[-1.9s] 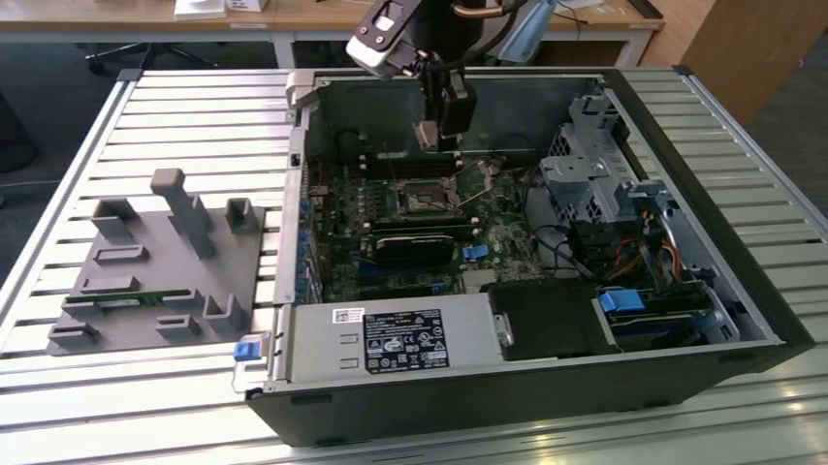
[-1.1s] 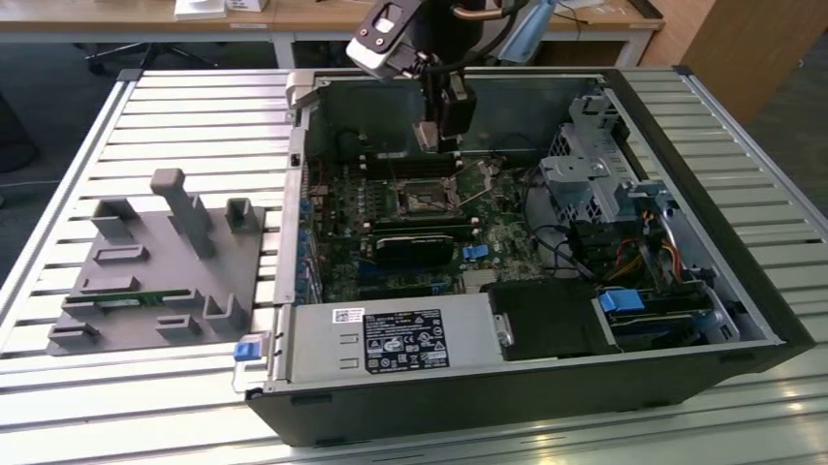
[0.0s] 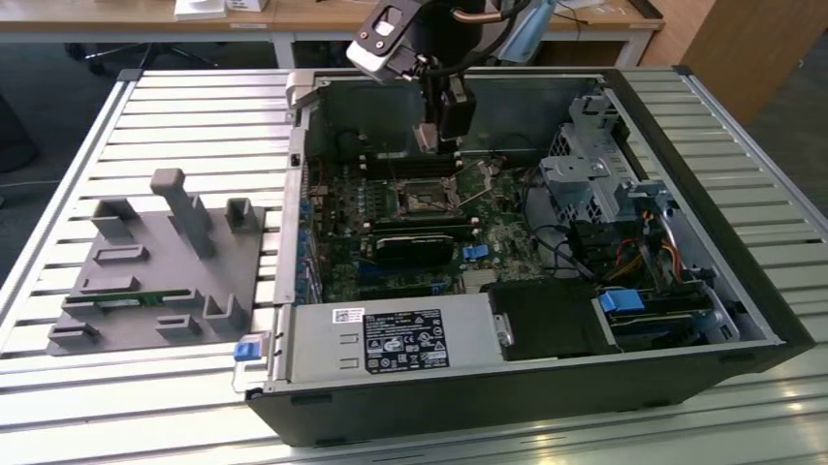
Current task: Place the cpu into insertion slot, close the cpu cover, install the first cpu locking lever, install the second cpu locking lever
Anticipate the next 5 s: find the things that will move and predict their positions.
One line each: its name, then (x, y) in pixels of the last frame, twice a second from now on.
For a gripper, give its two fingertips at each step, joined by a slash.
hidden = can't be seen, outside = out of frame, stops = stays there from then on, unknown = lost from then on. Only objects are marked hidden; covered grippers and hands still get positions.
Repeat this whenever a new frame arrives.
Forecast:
gripper: (445, 160)/(434, 135) (445, 161)/(434, 136) (444, 161)/(434, 136) (444, 162)/(434, 137) (444, 164)/(434, 139) (443, 167)/(434, 142) (442, 177)/(435, 152) stops

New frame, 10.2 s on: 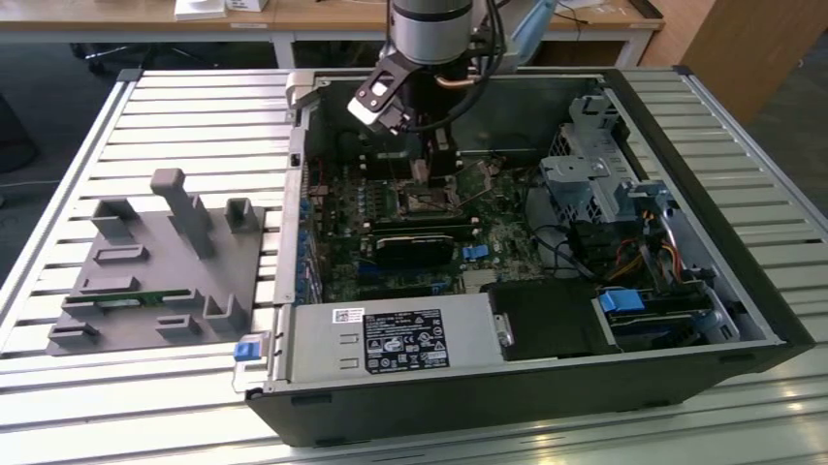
gripper: (435, 192)/(429, 169) (435, 194)/(429, 171) (434, 197)/(428, 173) (433, 199)/(427, 176) (432, 200)/(427, 177) (432, 202)/(427, 179) (431, 204)/(426, 182) stops

